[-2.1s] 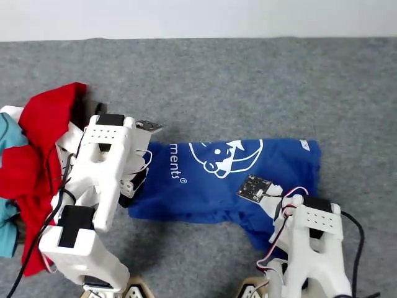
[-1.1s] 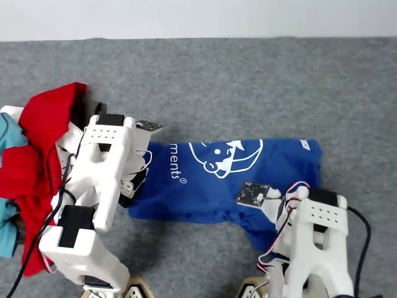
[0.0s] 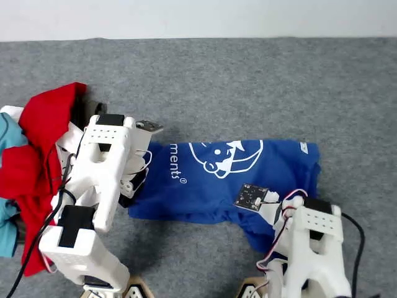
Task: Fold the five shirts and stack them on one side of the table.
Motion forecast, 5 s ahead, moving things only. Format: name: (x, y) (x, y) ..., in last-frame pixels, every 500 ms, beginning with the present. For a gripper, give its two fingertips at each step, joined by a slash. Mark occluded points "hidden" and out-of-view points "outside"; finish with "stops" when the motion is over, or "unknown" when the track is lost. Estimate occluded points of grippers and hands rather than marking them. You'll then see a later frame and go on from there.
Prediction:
blue shirt with white bear print: (233, 189) (233, 188) (233, 188) (233, 187) (231, 185) (228, 181) (228, 181) (229, 183) (230, 184) (229, 182) (228, 180)
right gripper: (279, 242)/(283, 238) (280, 241)/(284, 238) (281, 241)/(285, 238) (284, 232)/(288, 229) (282, 214)/(287, 211) (281, 191)/(285, 188) (284, 190)/(288, 187) (287, 205)/(291, 202) (287, 214)/(291, 211) (281, 202)/(286, 199) (280, 186)/(284, 183)

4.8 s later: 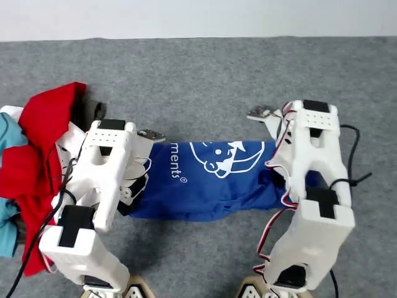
blue shirt with white bear print: (228, 179) (229, 181) (230, 183) (230, 183) (231, 185) (233, 189) stops
left gripper: (135, 201)/(130, 197) (135, 200)/(130, 196) (135, 200)/(130, 196) (135, 199)/(130, 196) (135, 199)/(130, 196) (135, 199)/(130, 196) (158, 183)/(153, 179) (210, 196)/(206, 190) (258, 214)/(254, 204) (282, 226)/(278, 212) (282, 215)/(278, 202)
right gripper: (278, 182)/(282, 179) (282, 192)/(287, 189) (286, 203)/(291, 200) (283, 201)/(288, 197) (284, 194)/(292, 188) (296, 196)/(306, 189) (324, 196)/(336, 191) (348, 235)/(357, 237) (353, 244)/(362, 248) stops

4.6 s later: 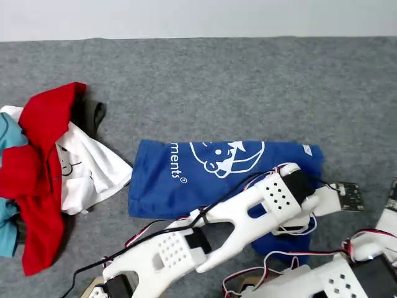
left gripper: (286, 228)/(282, 214) (282, 211)/(277, 199) (277, 194)/(272, 185) (257, 179)/(253, 173) (258, 167)/(253, 162) (257, 184)/(252, 176) (247, 189)/(242, 180) (247, 204)/(242, 195) (250, 222)/(246, 213) (253, 241)/(249, 232) (256, 228)/(253, 222)

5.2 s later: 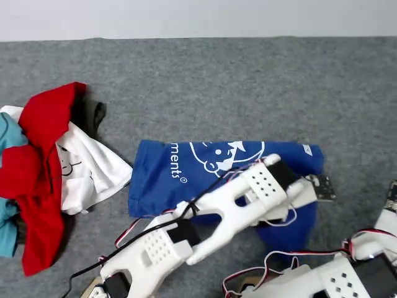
left gripper: (257, 222)/(254, 218) (252, 209)/(249, 205) (247, 195)/(244, 192) (253, 207)/(249, 201) (260, 233)/(256, 223) (264, 237)/(261, 229) (262, 214)/(259, 208) (243, 175)/(238, 170) (216, 151)/(209, 146) (196, 162)/(190, 157) (175, 177)/(169, 172)
right gripper: (356, 245)/(365, 249) (356, 245)/(365, 249) (356, 245)/(365, 249) (356, 245)/(365, 249) (356, 245)/(365, 249) (356, 245)/(365, 249) (355, 245)/(364, 249) (354, 244)/(363, 247) (346, 234)/(355, 237) (334, 216)/(343, 220) (324, 206)/(333, 208)

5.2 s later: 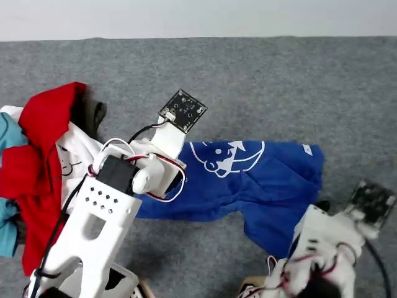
left gripper: (172, 183)/(166, 178) (179, 174)/(172, 169) (210, 193)/(205, 186) (214, 184)/(209, 178) (214, 184)/(209, 178) (213, 185)/(208, 179) (238, 200)/(233, 190) (252, 217)/(247, 206) (258, 234)/(254, 224) (263, 230)/(260, 224) (257, 198)/(255, 194)
right gripper: (315, 206)/(325, 205) (320, 211)/(331, 210) (339, 234)/(348, 237) (343, 259)/(349, 266) (344, 264)/(350, 271) stops

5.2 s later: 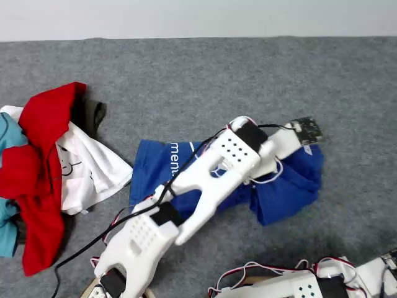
blue shirt with white bear print: (228, 180) (222, 174) stops
left gripper: (252, 182)/(249, 178) (236, 169)/(233, 166) (235, 170)/(226, 161) (216, 150)/(207, 144) (210, 120)/(200, 114) (182, 123)/(172, 117) (117, 139)/(105, 135) (90, 167)/(78, 165) (84, 192)/(72, 190) (84, 201)/(74, 199) (88, 198)/(78, 196)
right gripper: (344, 264)/(350, 271) (344, 264)/(350, 271) (344, 264)/(350, 271) (344, 264)/(350, 271) (344, 264)/(350, 271) (344, 264)/(350, 271) (327, 246)/(334, 252) (325, 224)/(334, 228) (311, 195)/(322, 195) (300, 161)/(313, 159) (279, 156)/(294, 149)

